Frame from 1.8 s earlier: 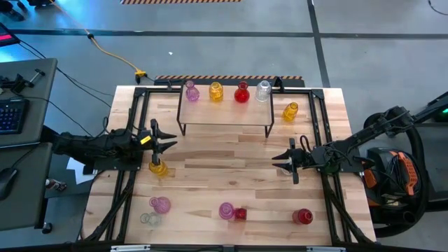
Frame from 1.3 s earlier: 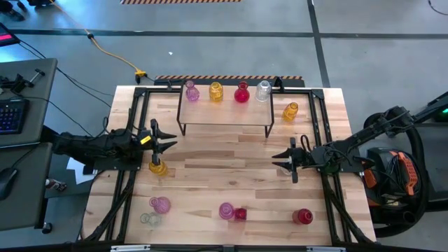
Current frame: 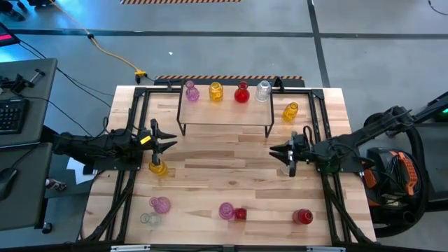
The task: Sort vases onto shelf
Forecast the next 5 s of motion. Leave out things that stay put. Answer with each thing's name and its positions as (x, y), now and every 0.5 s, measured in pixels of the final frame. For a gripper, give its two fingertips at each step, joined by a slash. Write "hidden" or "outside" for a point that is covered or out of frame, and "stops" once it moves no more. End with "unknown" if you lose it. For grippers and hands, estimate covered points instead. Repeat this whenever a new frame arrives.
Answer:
clear glass vase: (288, 167) (288, 167) (288, 167) (288, 167) (288, 167) (288, 166) (286, 165) (284, 162) (277, 150) (269, 127) (260, 105)
robot's right gripper: (269, 152)/(270, 149) (298, 142)/(300, 140) (304, 156)/(308, 156) (295, 161)/(299, 161) (292, 163)/(296, 163) (289, 162)/(293, 162) (290, 160)/(291, 160) (289, 160)/(289, 160) (282, 147)/(282, 147) (279, 112)/(279, 112) (268, 102)/(268, 102)

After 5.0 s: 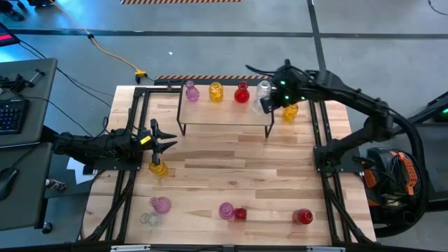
robot's right gripper: (268, 102)/(268, 102) (264, 103)/(264, 103) (267, 101)/(267, 101) (267, 101)/(267, 101) (266, 100)/(267, 100) (267, 101)/(268, 101) (265, 101)/(266, 100) (265, 101)/(266, 100) (265, 100)/(268, 98) (265, 98)/(269, 97) (263, 111)/(266, 109)

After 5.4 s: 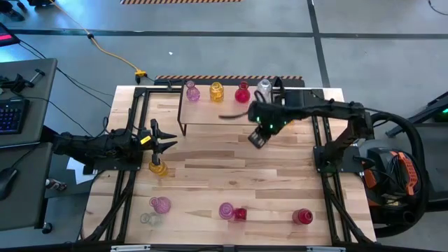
robot's right gripper: (259, 136)/(262, 133) (253, 165)/(255, 162) (249, 186)/(253, 182) (245, 199)/(248, 193) (242, 207)/(244, 201) (241, 211)/(244, 206) (241, 212)/(244, 207) (242, 214)/(245, 209) (243, 211)/(246, 207) (244, 207)/(244, 206) (248, 202)/(248, 202)

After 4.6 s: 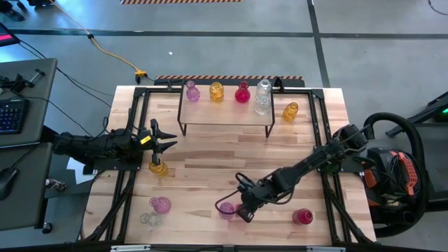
square red vase: (242, 211) (245, 206) (244, 180) (243, 144) (244, 118) (244, 113) (244, 107) (246, 106) (247, 107) (244, 108) (243, 106)
robot's right gripper: (244, 207)/(244, 206) (248, 200)/(248, 200) (246, 174)/(246, 173) (245, 136)/(245, 136) (248, 109)/(248, 109) (247, 102)/(247, 102) (247, 100)/(247, 100) (247, 101)/(247, 101) (246, 100)/(247, 98) (244, 98)/(245, 97) (244, 96)/(245, 95)

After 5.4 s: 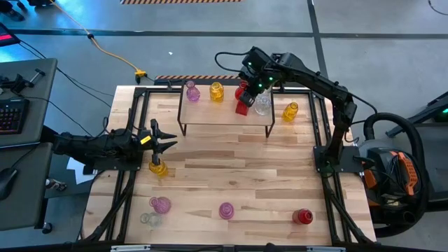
robot's right gripper: (244, 95)/(245, 93) (244, 96)/(245, 94) (244, 95)/(246, 93) (247, 95)/(249, 92) (249, 115)/(251, 112) (248, 125)/(249, 121) (243, 134)/(245, 130) (236, 153)/(237, 149) (232, 173)/(233, 169) (236, 179)/(236, 174) (245, 178)/(245, 173)

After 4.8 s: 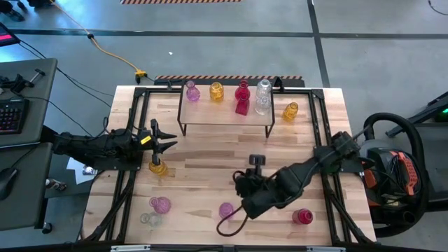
robot's left gripper: (177, 137)/(178, 142) (177, 137)/(178, 142) (177, 137)/(178, 142) (177, 137)/(178, 142) (177, 137)/(178, 142) (176, 135)/(176, 139) (171, 125)/(172, 130) (192, 127)/(193, 132) (209, 143)/(209, 148) (218, 160)/(218, 165) (221, 181)/(221, 186)
robot's right gripper: (241, 179)/(241, 174) (257, 167)/(258, 163) (273, 159)/(273, 155) stops

